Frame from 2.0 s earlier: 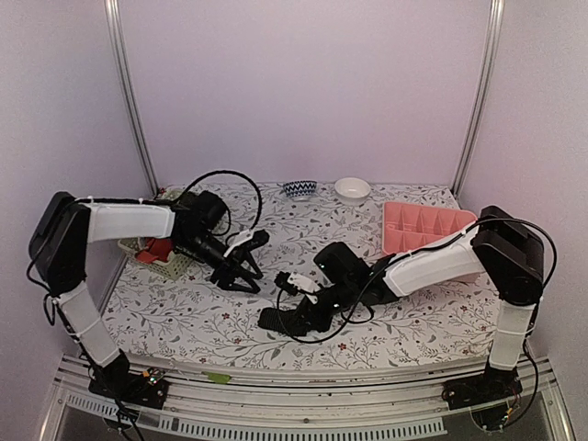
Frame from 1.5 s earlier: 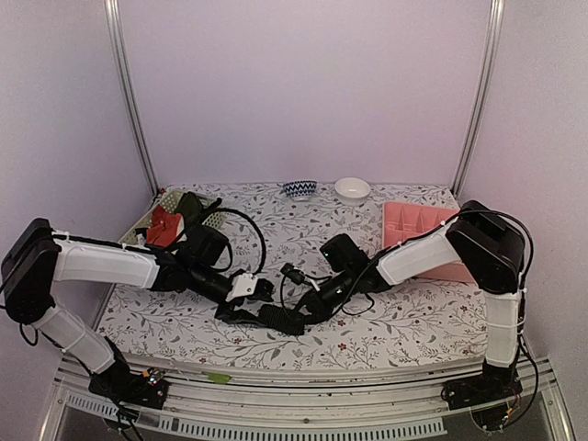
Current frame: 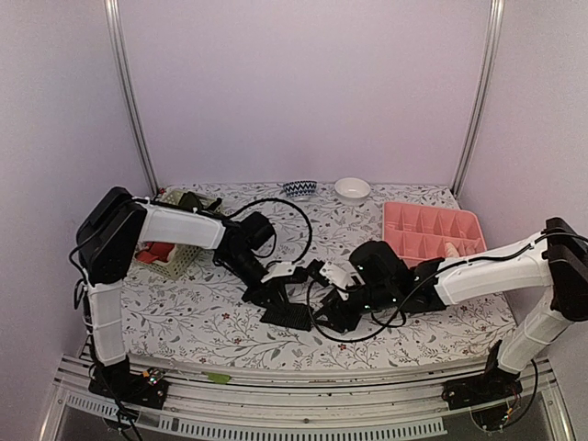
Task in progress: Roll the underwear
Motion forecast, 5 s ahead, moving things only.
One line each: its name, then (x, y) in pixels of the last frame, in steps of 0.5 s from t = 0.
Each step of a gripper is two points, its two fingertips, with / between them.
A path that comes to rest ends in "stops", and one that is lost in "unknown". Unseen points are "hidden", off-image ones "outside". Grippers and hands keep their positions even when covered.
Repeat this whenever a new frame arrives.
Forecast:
black striped rolled underwear: (287, 316) (287, 316) (287, 317) (287, 317) (287, 318) (288, 315) (323, 269) (398, 229) (459, 239) (448, 241) (434, 240)
robot's left gripper: (287, 309)/(285, 314) (289, 312)/(287, 315) (289, 311)/(287, 314) (289, 311)/(287, 314) (288, 311)/(286, 313) (268, 257)/(266, 276) (250, 204)/(257, 228) (252, 201)/(262, 219) (250, 212)/(263, 228) stops
robot's right gripper: (311, 320)/(321, 304) (286, 332)/(295, 308) (290, 330)/(298, 303) (294, 331)/(300, 307) (293, 325)/(294, 317) (294, 326)/(297, 320) (319, 271)/(325, 268) (417, 225)/(424, 226) (461, 247)/(468, 247) (450, 247)/(457, 246) (439, 246)/(445, 244)

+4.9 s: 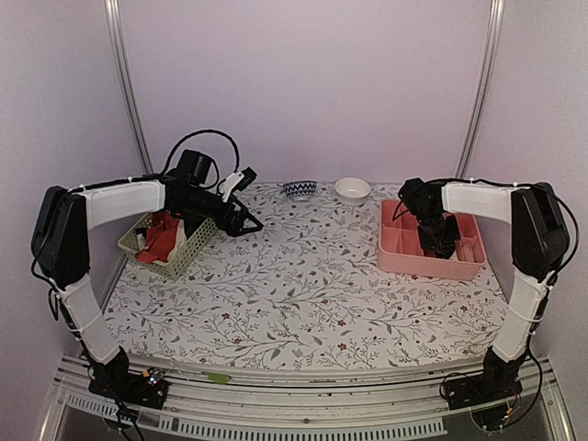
black striped rolled underwear: (435, 241) (422, 238) (417, 227) (409, 235) (415, 241) (425, 243) (432, 244) stops
pink divided organizer box: (430, 239) (419, 237) (417, 236) (417, 236) (416, 237) (422, 237) (427, 237) stops
robot's left gripper: (247, 212)/(261, 227) (247, 211)/(261, 226) (248, 210)/(262, 226) (248, 211)/(262, 226) (248, 212)/(262, 227) (248, 212)/(262, 227) (242, 204)/(256, 219) (200, 153)/(217, 162) (155, 185)/(174, 186) (174, 224)/(183, 223) (176, 218)/(177, 218)
robot's right gripper: (439, 246)/(446, 244) (426, 242)/(432, 240) (426, 228)/(432, 225) (415, 247)/(421, 244) (412, 254)/(418, 254) (423, 254)/(429, 255) (422, 239)/(441, 241) (425, 190)/(450, 195) (406, 173)/(431, 184) (387, 185)/(411, 199) (385, 187)/(409, 201)

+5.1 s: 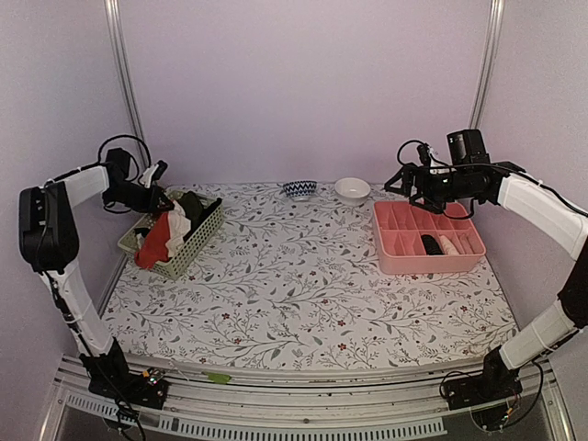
red underwear with white waistband: (163, 235) (181, 214) (211, 212) (207, 198) (213, 206) (240, 240) (257, 301) (258, 357) (258, 360) (266, 346) (269, 346)
robot's left gripper: (173, 207)/(173, 207) (168, 168)/(168, 168) (205, 163)/(205, 163) (178, 141)/(178, 142) (194, 149)/(194, 149) (247, 216)/(247, 216) (267, 240)/(259, 244) (224, 234)/(225, 250) (256, 341)/(249, 352) (276, 300)/(276, 303) (251, 282)/(249, 294)
robot's right gripper: (385, 187)/(409, 201) (384, 185)/(407, 199) (383, 184)/(405, 198) (383, 188)/(405, 202) (382, 188)/(404, 202) (380, 194)/(402, 208) (381, 209)/(402, 223) (345, 253)/(361, 259) (335, 278)/(350, 283) (356, 275)/(370, 280) (342, 308)/(354, 312)

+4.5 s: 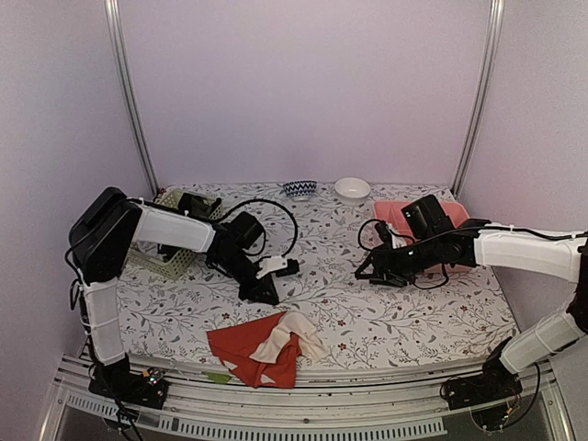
red underwear with white waistband: (266, 346) (269, 346) (271, 345) (279, 299) (276, 293) (276, 293) (276, 293) (276, 293) (276, 294) (276, 294) (281, 286)
robot's left gripper: (276, 300)/(276, 303) (251, 282)/(249, 294) (274, 332)/(273, 337) (275, 279)/(277, 286) (262, 267)/(264, 277) (260, 283)/(260, 292) (277, 300)/(275, 309) (284, 297)/(283, 307) (289, 296)/(289, 305) (275, 270)/(275, 270) (269, 255)/(269, 255)
robot's right gripper: (356, 275)/(370, 280) (342, 308)/(354, 312) (337, 312)/(349, 317) (340, 313)/(351, 317) (328, 298)/(339, 303) (330, 288)/(332, 290) (331, 288)/(331, 288) (331, 287)/(331, 287) (331, 286)/(331, 286) (327, 280)/(333, 285) (328, 280)/(328, 280)

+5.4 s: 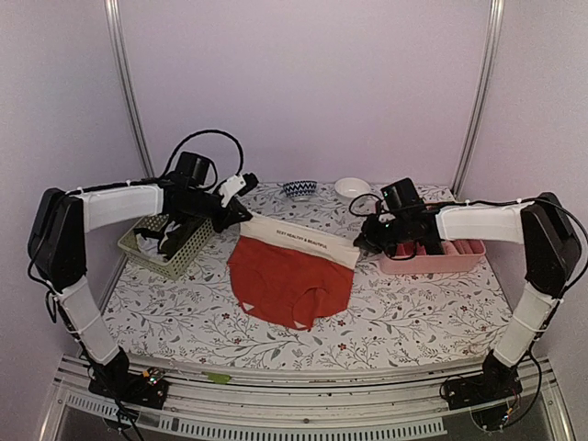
red underwear with white waistband: (292, 270) (300, 216) (292, 246) (294, 283) (294, 295) (294, 295) (293, 293) (291, 290) (288, 292) (285, 293) (282, 296)
robot's left gripper: (249, 216)/(249, 217) (241, 177)/(241, 178) (212, 196)/(212, 197) (236, 208)/(245, 215) (211, 185)/(227, 201) (234, 246)/(241, 262) (240, 282)/(243, 289) (239, 263)/(243, 269) (233, 240)/(239, 251) (227, 255)/(233, 267) (230, 255)/(235, 267)
robot's right gripper: (356, 244)/(356, 244) (369, 180)/(370, 180) (366, 195)/(367, 195) (356, 220)/(377, 227) (341, 228)/(359, 233) (325, 262)/(335, 263) (335, 271)/(340, 272) (341, 289)/(345, 289) (332, 271)/(337, 272) (318, 276)/(321, 276) (329, 304)/(330, 304)

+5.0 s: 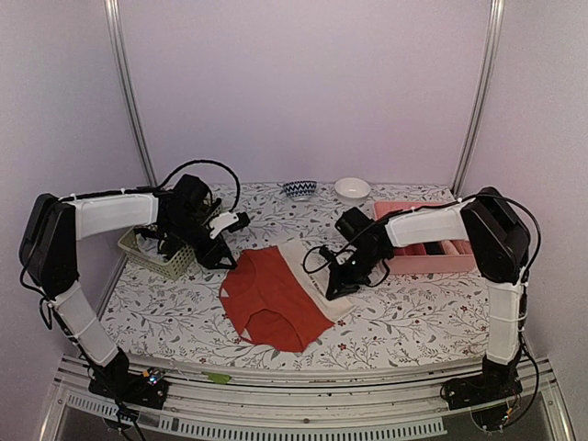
red underwear with white waistband: (282, 295) (289, 314) (285, 315) (278, 310) (277, 309) (277, 309) (282, 305) (287, 301) (291, 297) (296, 291) (297, 290)
robot's left gripper: (230, 255)/(235, 266) (236, 281)/(240, 291) (240, 301)/(242, 310) (237, 270)/(239, 281) (253, 252)/(255, 260) (260, 245)/(263, 253) (268, 249)/(270, 259) (273, 252)/(273, 256) (273, 249)/(273, 249) (269, 234)/(272, 242) (279, 240)/(284, 249)
robot's right gripper: (328, 300)/(329, 300) (339, 326)/(342, 326) (329, 279)/(336, 279) (331, 250)/(343, 250) (333, 266)/(344, 264) (337, 269)/(337, 269) (342, 262)/(342, 262) (342, 257)/(342, 257) (344, 251)/(344, 251) (341, 240)/(342, 240) (341, 240)/(341, 240)

